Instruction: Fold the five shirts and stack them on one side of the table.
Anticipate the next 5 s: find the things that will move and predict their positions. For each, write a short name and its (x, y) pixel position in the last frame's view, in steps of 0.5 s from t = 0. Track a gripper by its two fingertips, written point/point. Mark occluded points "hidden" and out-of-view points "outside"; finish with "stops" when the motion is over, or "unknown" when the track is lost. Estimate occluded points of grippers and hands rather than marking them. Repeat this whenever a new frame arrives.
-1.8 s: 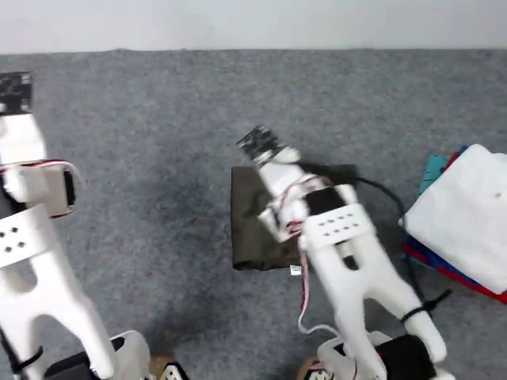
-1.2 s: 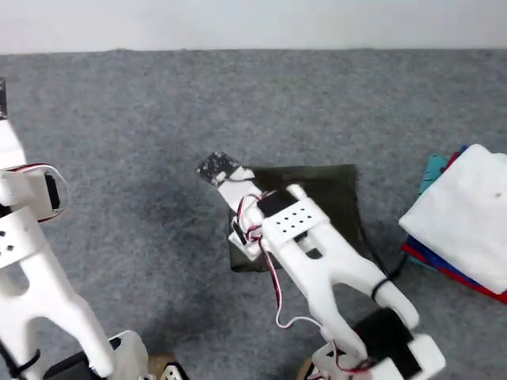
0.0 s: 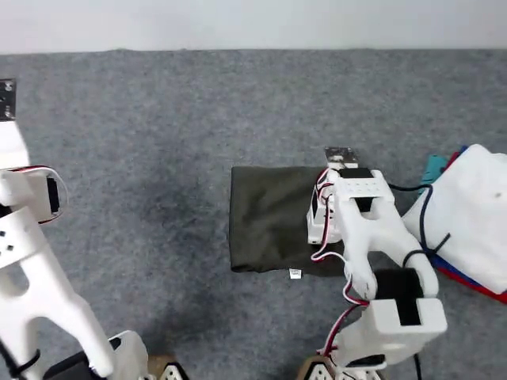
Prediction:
dark olive folded shirt: (294, 219) (298, 214) (311, 193) (315, 187) (318, 182) (318, 180) (345, 177) (412, 172) (460, 183) (476, 209) (481, 214)
left gripper: (44, 199)/(34, 200) (44, 199)/(34, 200) (44, 199)/(34, 200) (45, 200)/(36, 201) (46, 200)/(36, 202) (46, 200)/(36, 202) (46, 200)/(37, 202) (47, 200)/(38, 202) (58, 198)/(48, 199) (73, 196)/(63, 196) (73, 196)/(63, 196)
right gripper: (348, 211)/(325, 211) (347, 199)/(336, 203) (354, 172)/(347, 172) (359, 166)/(341, 163) (360, 162)/(336, 158) (348, 167)/(335, 164) (366, 165)/(358, 163) (428, 154)/(420, 152) (481, 165)/(475, 162) (505, 191)/(501, 187) outside

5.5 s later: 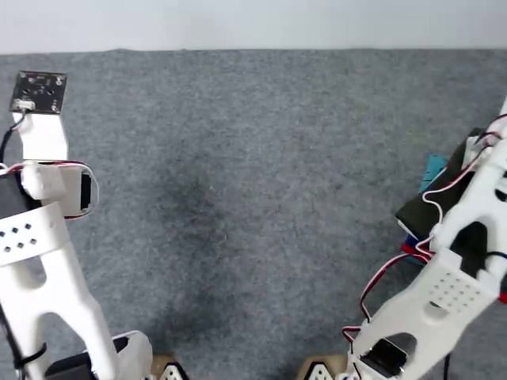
left gripper: (73, 196)/(63, 196) (73, 196)/(63, 196) (73, 196)/(63, 196) (76, 198)/(66, 198) (77, 206)/(67, 207) (73, 214)/(63, 216) (91, 210)/(80, 214) (148, 229)/(138, 232) (157, 246)/(148, 247) (157, 250)/(147, 250) (156, 252)/(147, 252)
right gripper: (495, 177)/(488, 173) outside outside outside (494, 159)/(476, 151) (483, 159)/(468, 153) (430, 209)/(417, 203) (381, 258)/(370, 253) (364, 276)/(354, 273) (372, 286)/(362, 281) (380, 295)/(370, 289)

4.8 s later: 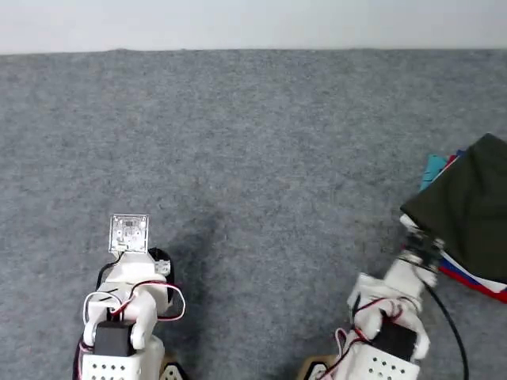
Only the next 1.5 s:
right gripper: (377, 291)/(368, 287) (384, 300)/(375, 294) stops

